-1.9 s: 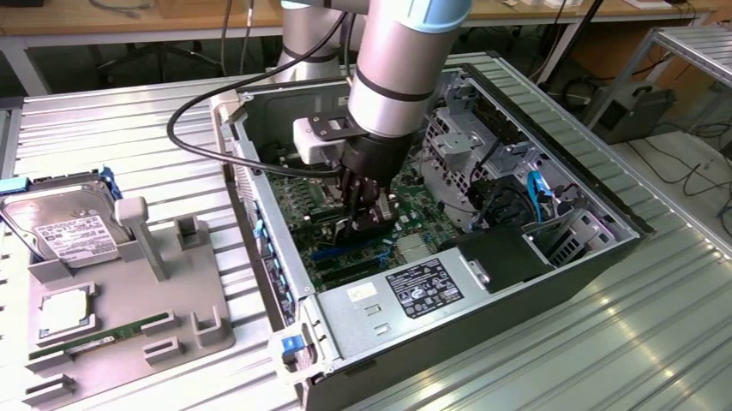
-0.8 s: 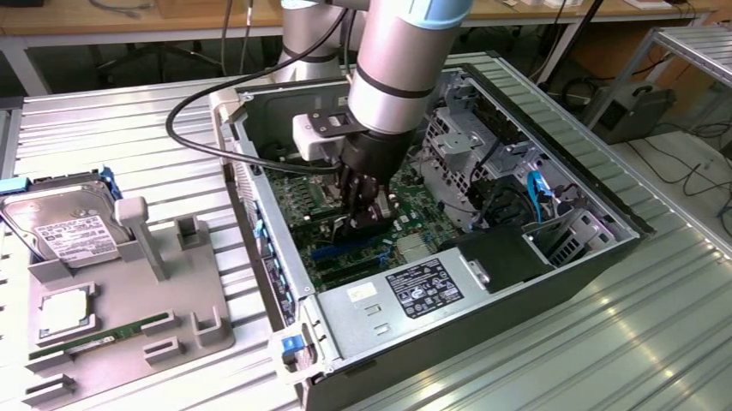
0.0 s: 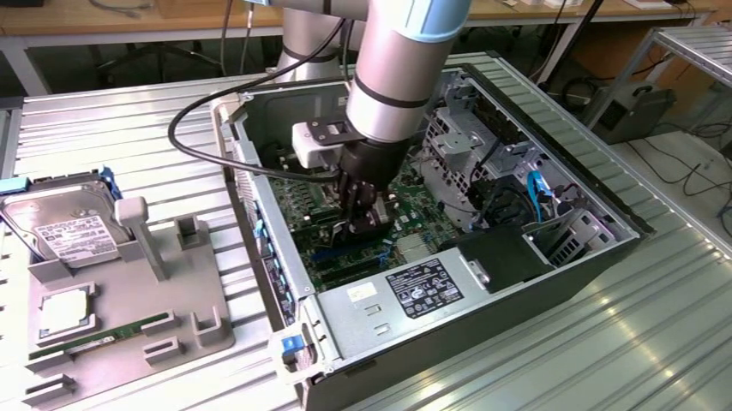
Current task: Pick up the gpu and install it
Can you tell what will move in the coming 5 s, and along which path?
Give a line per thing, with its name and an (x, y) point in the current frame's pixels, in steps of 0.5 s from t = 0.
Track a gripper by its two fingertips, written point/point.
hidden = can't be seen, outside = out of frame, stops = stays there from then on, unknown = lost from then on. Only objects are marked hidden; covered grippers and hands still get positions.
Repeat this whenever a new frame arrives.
gripper: (345, 226)/(349, 235) (344, 229)/(348, 238) (344, 228)/(349, 238) (345, 213)/(352, 227) (346, 213)/(349, 218) (343, 216)/(343, 216) (341, 219)/(341, 219) (341, 221)/(341, 221) (341, 223)/(341, 224) stops

